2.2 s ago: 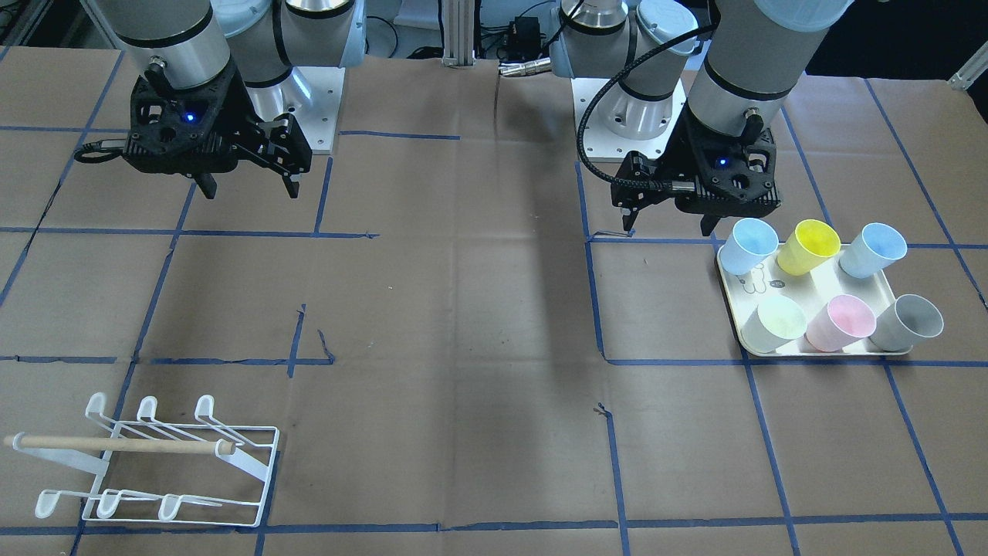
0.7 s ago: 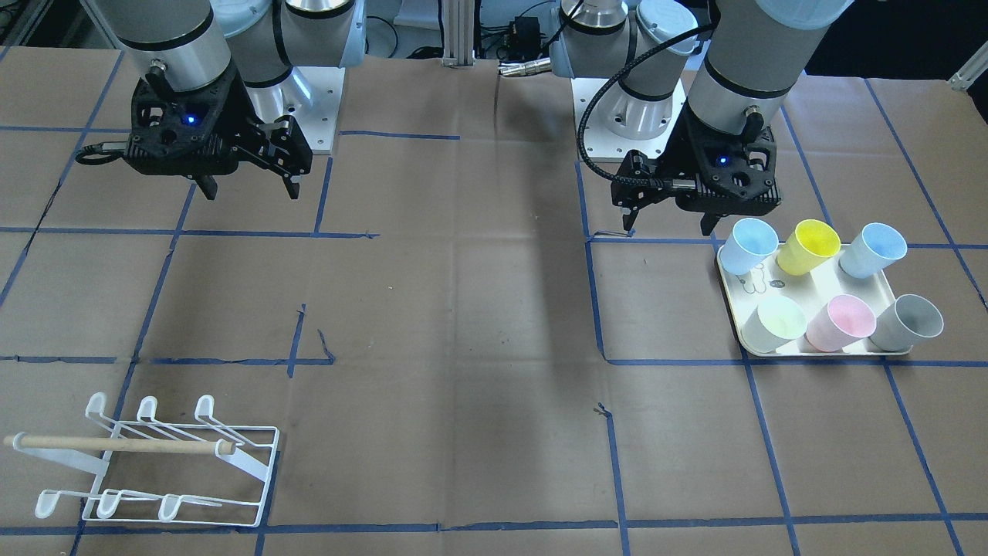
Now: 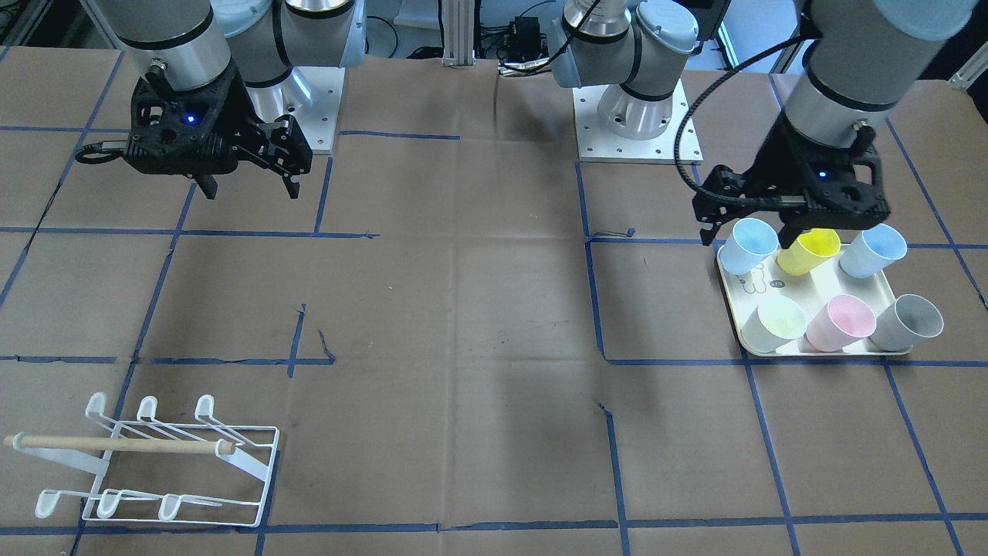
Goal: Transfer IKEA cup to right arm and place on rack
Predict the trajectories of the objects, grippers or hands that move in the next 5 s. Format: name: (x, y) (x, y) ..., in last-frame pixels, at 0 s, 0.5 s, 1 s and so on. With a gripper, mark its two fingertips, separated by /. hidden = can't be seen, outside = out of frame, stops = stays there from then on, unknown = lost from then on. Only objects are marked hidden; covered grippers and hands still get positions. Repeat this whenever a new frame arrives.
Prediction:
white cup: (773, 323) (773, 323) (773, 323) (773, 323) (773, 323) (773, 323) (773, 323) (777, 322) (783, 319) (790, 317) (822, 329)
robot's left gripper: (777, 244)/(706, 241) (843, 248)/(777, 250) (836, 274)/(778, 279) (808, 302)/(754, 308) (791, 315)/(739, 320) (784, 316)/(733, 321) (780, 315)/(730, 319) (777, 317)/(735, 321) (759, 318)/(754, 319) (771, 310)/(770, 310) (809, 314)/(808, 314)

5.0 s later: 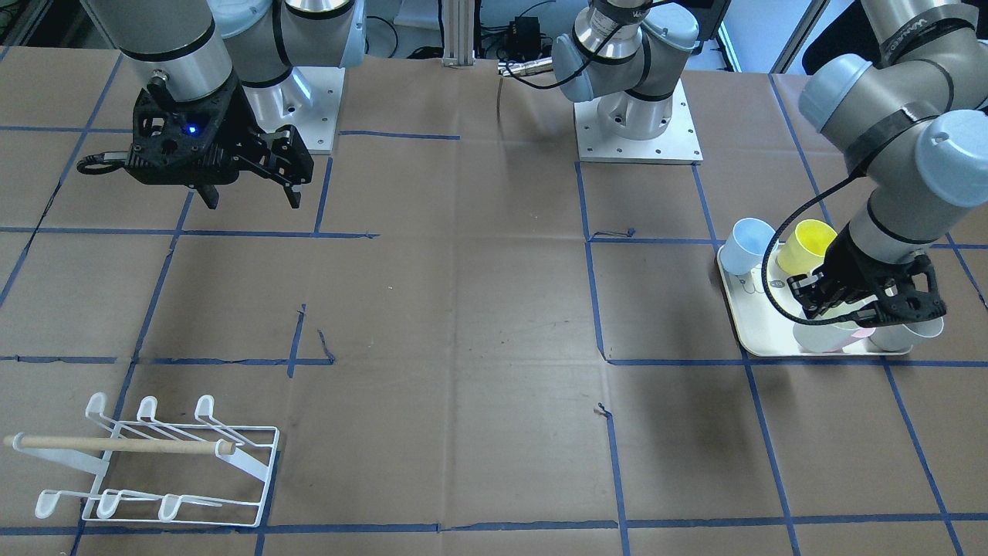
white cup: (823, 329) (841, 353) (799, 382) (745, 413) (643, 392) (526, 354) (492, 330) (473, 318) stops
robot's left gripper: (810, 314)/(808, 314) (827, 331)/(825, 332) (784, 357)/(781, 356) (731, 373)/(729, 371) (646, 363)/(644, 362) (527, 318)/(525, 317) (491, 292)/(489, 290) (471, 285)/(470, 284) stops
robot's right gripper: (295, 205)/(220, 205) (315, 250)/(239, 258) (346, 271)/(281, 284) (348, 252)/(314, 269) (333, 230)/(335, 254) (345, 243)/(362, 268) (364, 270)/(378, 289) (412, 310)/(419, 320) (421, 320)/(426, 328) (441, 329)/(443, 337) (454, 332)/(453, 339)

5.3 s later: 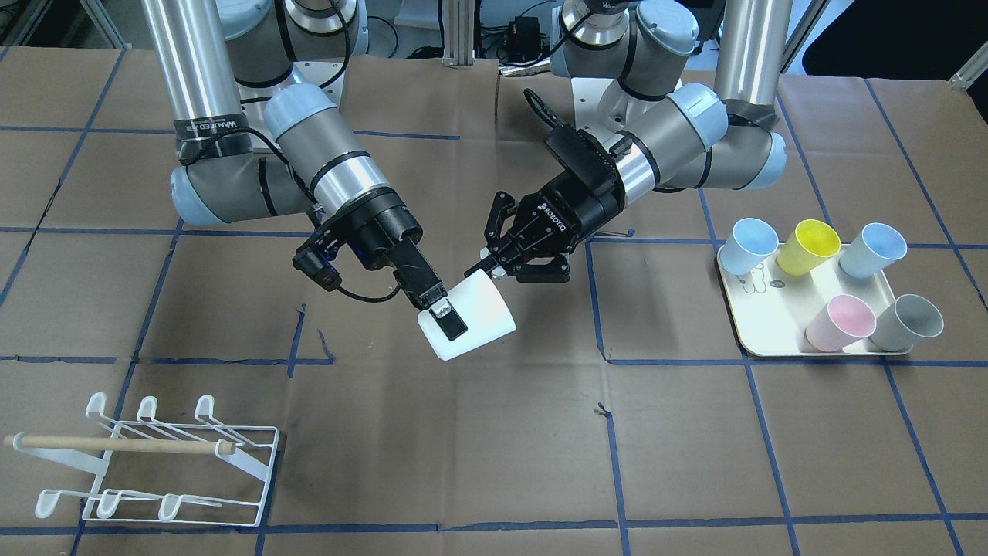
white cup: (468, 317) (468, 316) (468, 315) (465, 315) (415, 339) (364, 363) (250, 406) (161, 458) (122, 508) (128, 513) (154, 505)
robot's left gripper: (468, 284)/(467, 282) (468, 284)/(467, 282) (474, 290)/(467, 280) (505, 309)/(465, 261) (580, 324)/(524, 269) (668, 376)/(597, 327) (756, 458)/(674, 425) (771, 422)/(695, 416) (749, 326)/(678, 332) (727, 290)/(654, 294) (746, 258)/(675, 260)
robot's right gripper: (456, 332)/(455, 339) (461, 336)/(461, 342) (462, 335)/(461, 341) (461, 335)/(461, 341) (453, 341)/(453, 348) (366, 378)/(367, 388) (268, 416)/(232, 430) (151, 476)/(92, 477) (140, 526)/(74, 525) (148, 532)/(81, 532) (171, 523)/(105, 523)

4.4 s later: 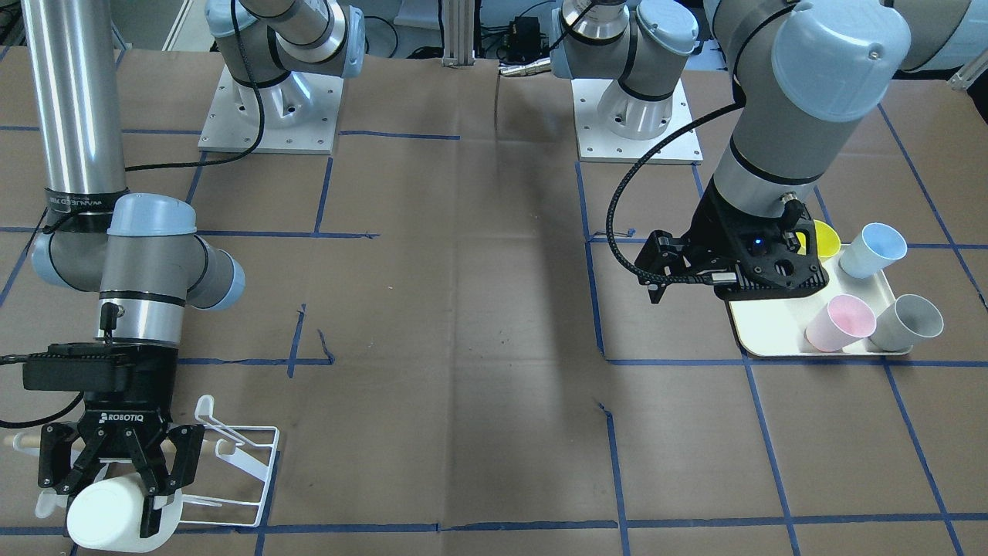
white cup: (123, 514) (150, 506) (163, 507) (173, 509) (184, 511) stops
light blue cup: hidden (749, 246) (749, 246) (749, 246) (749, 246) (749, 246) (749, 246) (749, 246) (752, 248) (757, 252) (792, 267)
robot's left gripper: (731, 294)/(657, 299) (739, 264)/(667, 266) (791, 233)/(726, 233) (817, 203)/(758, 202) (797, 204)/(742, 203) (767, 226)/(716, 225) (757, 239)/(708, 238) (755, 243)/(707, 242) (750, 244)/(715, 244) (736, 245)/(735, 245) (775, 249)/(774, 249)
robot's right gripper: (144, 532)/(77, 532) (169, 524)/(105, 525) (181, 515)/(95, 516) (172, 493)/(72, 497) (223, 403)/(119, 416) (273, 323)/(177, 348) (367, 279)/(300, 322) (381, 265)/(344, 312) (391, 260)/(379, 306) (402, 263)/(397, 305) (408, 259)/(404, 300)

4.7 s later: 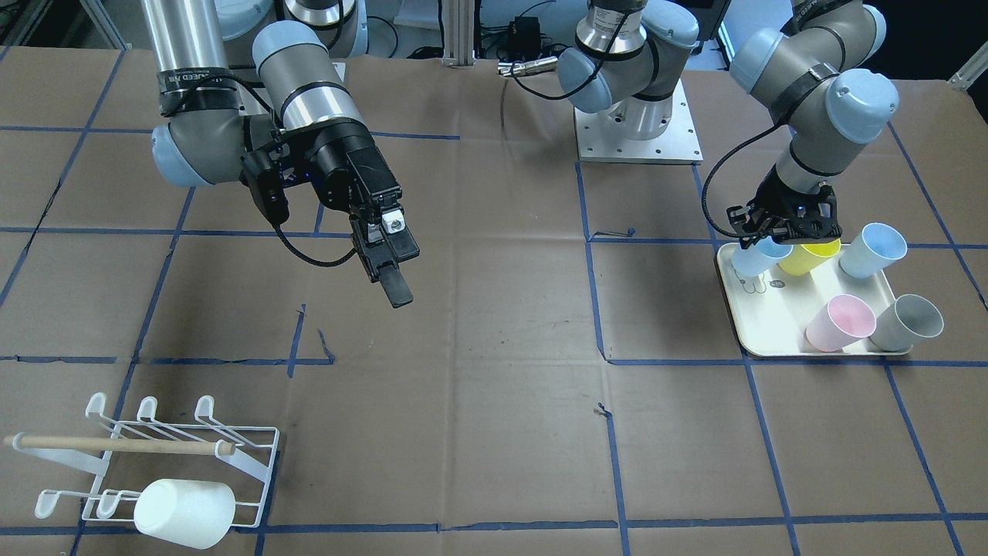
light blue cup: (760, 253) (817, 278) (874, 302) (882, 343) (799, 414) (685, 427) (567, 432) (467, 390) (454, 381) (447, 375) (446, 374)
robot's left gripper: (746, 245)/(745, 245) (802, 254)/(801, 254) (871, 273)/(869, 273) (870, 324)/(869, 324) (786, 381)/(784, 380) (644, 377)/(643, 375) (551, 388)/(550, 387) (469, 355)/(468, 353) (443, 333)/(442, 332) stops
robot's right gripper: (407, 261)/(403, 302) (408, 260)/(404, 301) (408, 259)/(403, 300) (407, 260)/(403, 301) (407, 263)/(403, 301) (406, 265)/(402, 303) (405, 282)/(408, 313) (405, 308)/(416, 330) (407, 328)/(417, 346) (404, 338)/(415, 355) (408, 360)/(420, 374)

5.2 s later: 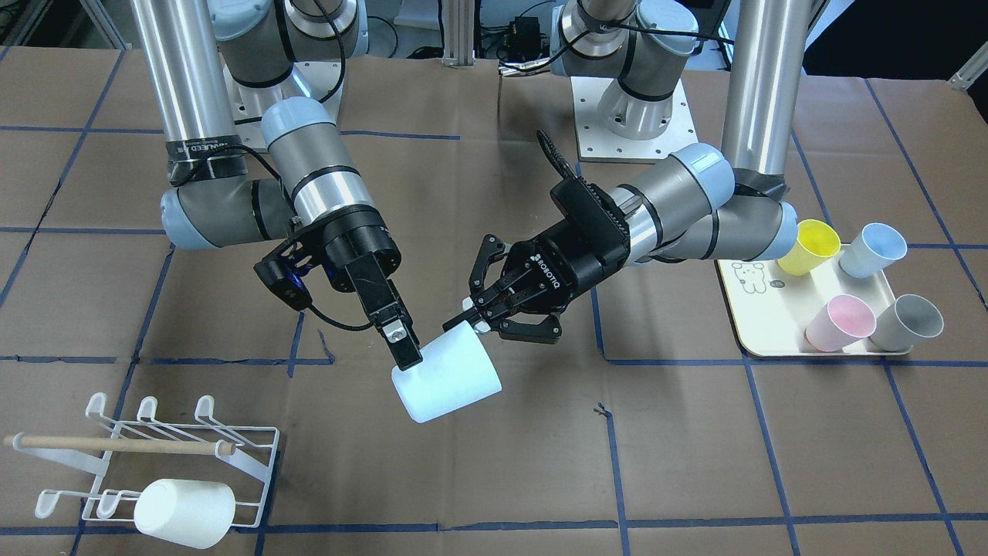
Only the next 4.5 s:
light blue cup: (446, 374) (446, 374) (446, 374) (447, 374) (447, 374) (447, 373) (440, 375) (379, 399) (315, 424) (147, 457)
robot's left gripper: (446, 336)/(445, 334) (445, 335)/(444, 333) (445, 335)/(444, 333) (445, 335)/(444, 334) (446, 336)/(445, 334) (452, 343)/(441, 327) (483, 364)/(445, 306) (578, 384)/(526, 311) (652, 444)/(590, 375) (710, 522)/(637, 495)
robot's right gripper: (411, 363)/(423, 378) (419, 371)/(429, 384) (430, 372)/(439, 385) (433, 374)/(441, 386) (438, 382)/(444, 390) (438, 382)/(443, 390) (437, 381)/(443, 389) (411, 392)/(417, 401) (320, 425)/(305, 442) (193, 460)/(142, 472)

